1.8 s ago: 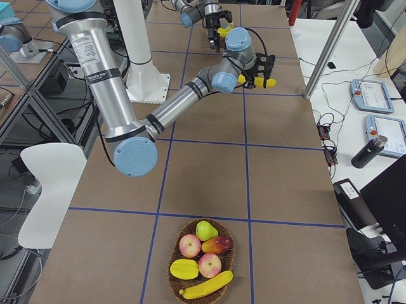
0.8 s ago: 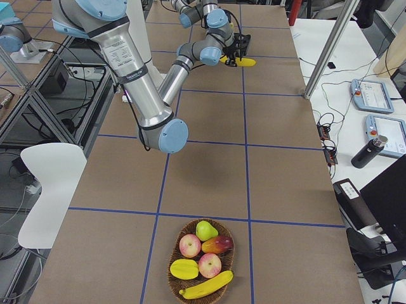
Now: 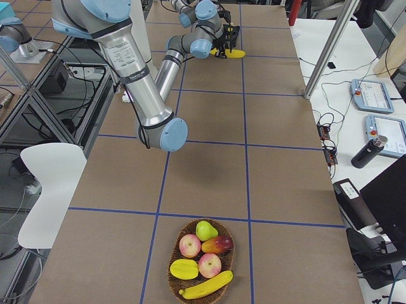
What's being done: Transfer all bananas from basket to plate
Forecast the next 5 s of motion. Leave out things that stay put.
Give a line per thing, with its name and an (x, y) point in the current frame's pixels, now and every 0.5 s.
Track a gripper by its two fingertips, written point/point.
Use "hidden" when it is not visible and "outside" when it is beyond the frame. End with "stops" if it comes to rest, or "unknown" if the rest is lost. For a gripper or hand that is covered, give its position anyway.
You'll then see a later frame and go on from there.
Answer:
yellow banana: (228, 54) (225, 53) (224, 53) (223, 53) (223, 47) (223, 40) (222, 35) (220, 33) stops
robot's left gripper: (216, 55)/(211, 51) (215, 54)/(211, 51) (215, 55)/(212, 53) (214, 55)/(212, 53) (214, 55)/(212, 53) (215, 46)/(213, 47) (217, 35)/(214, 36) (215, 27)/(212, 29) (213, 24)/(209, 27) (214, 24)/(208, 28) (215, 22)/(205, 26)
robot's right gripper: (228, 50)/(225, 58) (224, 49)/(222, 57) (223, 48)/(221, 56) (224, 45)/(221, 56) (229, 41)/(226, 58) (237, 65)/(236, 81) (242, 94)/(243, 110) (242, 124)/(246, 141) (240, 157)/(248, 176) (240, 169)/(249, 190) (239, 181)/(248, 202)

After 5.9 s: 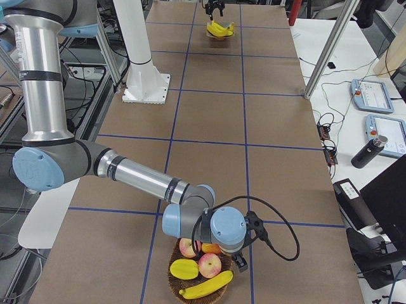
yellow banana: (207, 287) (207, 287) (207, 287) (207, 287) (207, 287) (207, 286) (207, 287) (211, 292) (220, 293) (234, 287) (243, 261)
robot's right gripper: (225, 236)/(238, 260) (225, 260)/(235, 287) (225, 271)/(230, 299) (235, 264)/(236, 290) (231, 267)/(232, 292) (224, 271)/(224, 293) (226, 276)/(226, 287) (230, 277)/(231, 288) (239, 287)/(241, 299) (256, 283)/(257, 295) (273, 256)/(273, 268)

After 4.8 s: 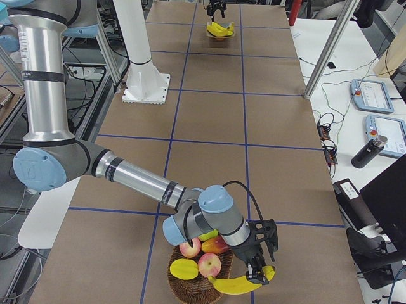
yellow banana: (242, 284) (246, 234) (249, 185) (253, 136) (244, 113) (236, 90) (227, 69) (219, 55) (214, 49) (213, 46) (214, 45)
robot's left gripper: (221, 20)/(212, 24) (221, 21)/(212, 24) (223, 21)/(214, 25) (226, 27)/(220, 28) (226, 35)/(223, 35) (222, 44)/(219, 44) (218, 46)/(216, 46) (216, 48)/(214, 47) (215, 49)/(213, 49) (212, 52)/(210, 52) (211, 53)/(209, 53)
robot's right gripper: (266, 271)/(267, 283) (278, 231)/(277, 243) (281, 177)/(278, 186) (273, 135)/(270, 143) (266, 108)/(262, 115) (255, 84)/(252, 91) (241, 66)/(238, 73) (231, 52)/(228, 59) (225, 45)/(223, 52) (224, 41)/(222, 48) (225, 33)/(222, 46)

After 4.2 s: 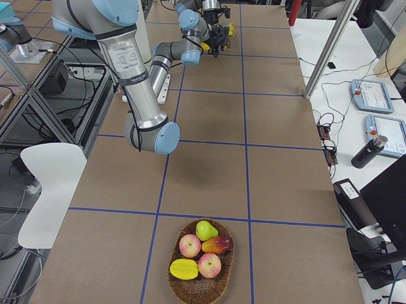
yellow banana: (212, 47) (213, 46) (214, 45) (214, 41) (214, 37) (213, 33) stops
robot's left gripper: (214, 51)/(212, 50) (211, 53)/(209, 52) (211, 54)/(209, 53) (212, 53)/(211, 53) (215, 45)/(214, 46) (215, 37)/(213, 39) (218, 28)/(214, 30) (217, 30)/(214, 33) (216, 31)/(213, 34) (215, 29)/(210, 34) (216, 25)/(209, 30)
robot's right gripper: (225, 43)/(222, 50) (224, 39)/(222, 47) (227, 28)/(223, 46) (240, 37)/(234, 56) (250, 75)/(246, 93) (248, 116)/(247, 134) (247, 143)/(249, 163) (247, 146)/(249, 166) stops

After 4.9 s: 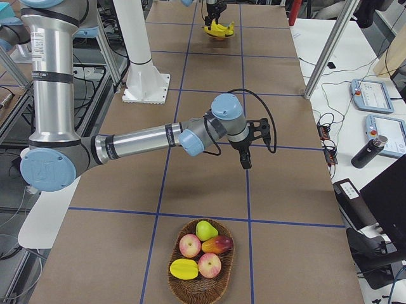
robot's left gripper: (215, 26)/(208, 32) (223, 11)/(217, 17) outside outside outside outside outside outside outside outside outside
robot's right gripper: (247, 146)/(249, 166) (243, 168)/(249, 188) (234, 201)/(239, 223) (224, 203)/(228, 227) (221, 196)/(224, 219) (217, 192)/(218, 215) stops

